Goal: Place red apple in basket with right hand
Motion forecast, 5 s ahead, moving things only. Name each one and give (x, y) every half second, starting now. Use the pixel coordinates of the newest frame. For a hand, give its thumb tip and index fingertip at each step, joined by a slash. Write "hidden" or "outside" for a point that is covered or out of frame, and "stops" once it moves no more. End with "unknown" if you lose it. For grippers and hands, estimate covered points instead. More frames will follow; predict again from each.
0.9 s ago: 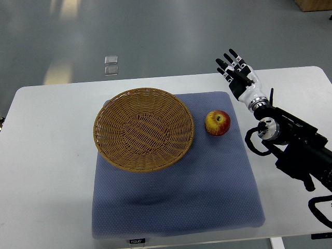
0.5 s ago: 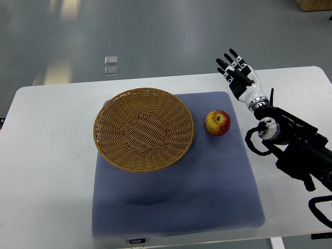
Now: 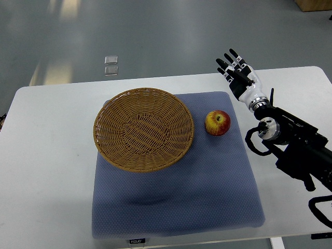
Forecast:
red apple: (218, 123) (218, 123) (218, 123) (218, 123) (218, 123) (218, 123) (218, 123) (218, 121) (218, 113) (217, 105) (204, 97)
white and black robot hand: (229, 72)/(231, 50) (229, 69)/(232, 47) (227, 63)/(232, 42) (215, 42)/(228, 16) (204, 97)/(190, 60) (214, 110)/(195, 78) (223, 123)/(199, 96) (230, 132)/(203, 110) (227, 125)/(202, 105) (223, 118)/(202, 100) (210, 110)/(189, 93)

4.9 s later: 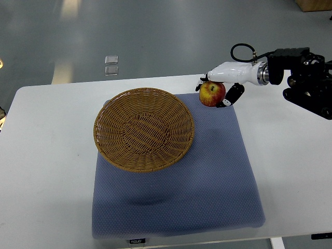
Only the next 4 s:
red apple: (212, 94) (185, 106) (158, 118) (139, 128) (137, 133) stops
white and black robot hand: (218, 106)/(197, 90) (191, 118)/(169, 102) (165, 130)/(141, 114) (148, 138)/(121, 121) (149, 129)/(119, 106) (159, 100)/(133, 67) (180, 60)/(177, 23) (202, 44)/(211, 11) (221, 54)/(226, 28)

